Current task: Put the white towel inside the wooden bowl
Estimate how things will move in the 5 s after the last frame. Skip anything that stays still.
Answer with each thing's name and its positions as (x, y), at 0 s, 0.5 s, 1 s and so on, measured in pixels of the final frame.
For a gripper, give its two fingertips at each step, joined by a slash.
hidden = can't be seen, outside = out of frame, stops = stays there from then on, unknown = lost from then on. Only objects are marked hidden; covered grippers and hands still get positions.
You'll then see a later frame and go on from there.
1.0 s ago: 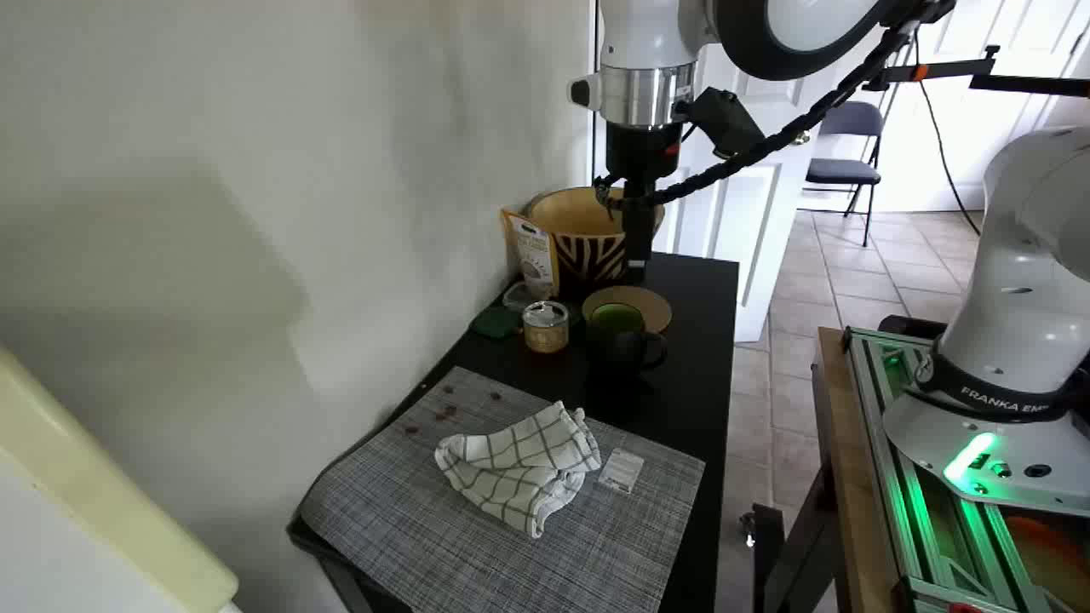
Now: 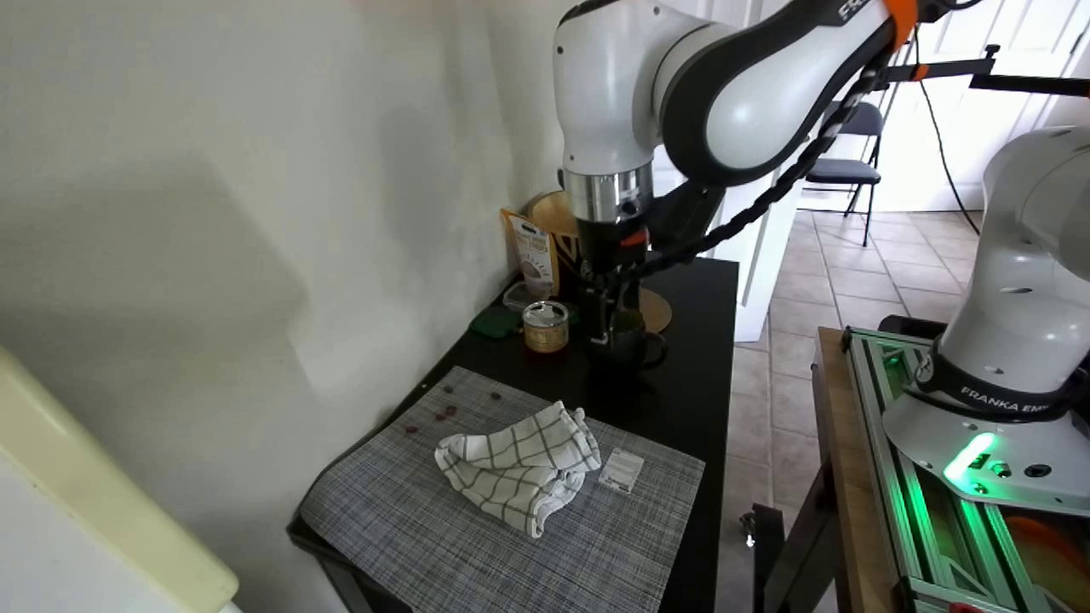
white checkered towel: (521, 467) (521, 467) (521, 467) (521, 467) (520, 467) (516, 463) (513, 456) (528, 397) (559, 281) (581, 231) (609, 208)
gripper: (630, 309)/(606, 351) (611, 328)/(583, 368) (566, 350)/(524, 373) (581, 389)/(537, 413) (581, 415)/(540, 444) (555, 435)/(534, 452) (541, 439)/(534, 445) (539, 379)/(533, 384) (568, 249)/(561, 252) (606, 202)/(599, 205) (632, 188)/(624, 189)

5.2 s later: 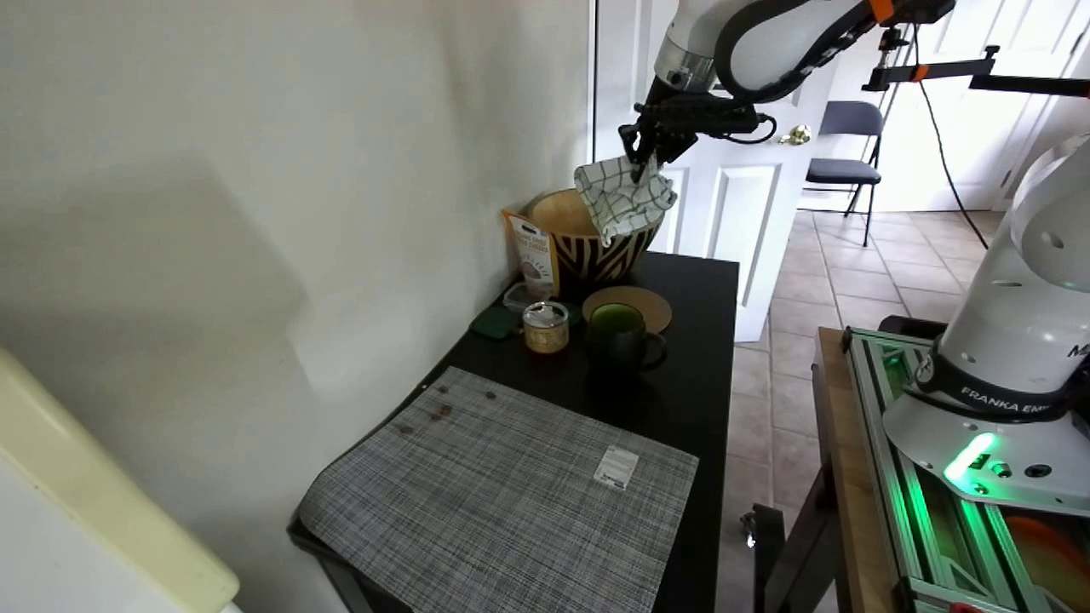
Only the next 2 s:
white checkered towel: (623, 196) (639, 179) (620, 189) (604, 213) (604, 233)
gripper: (643, 179)/(635, 180) (655, 166)/(648, 165) (632, 177)/(625, 176) (607, 207)/(601, 206) (612, 234)/(600, 234)

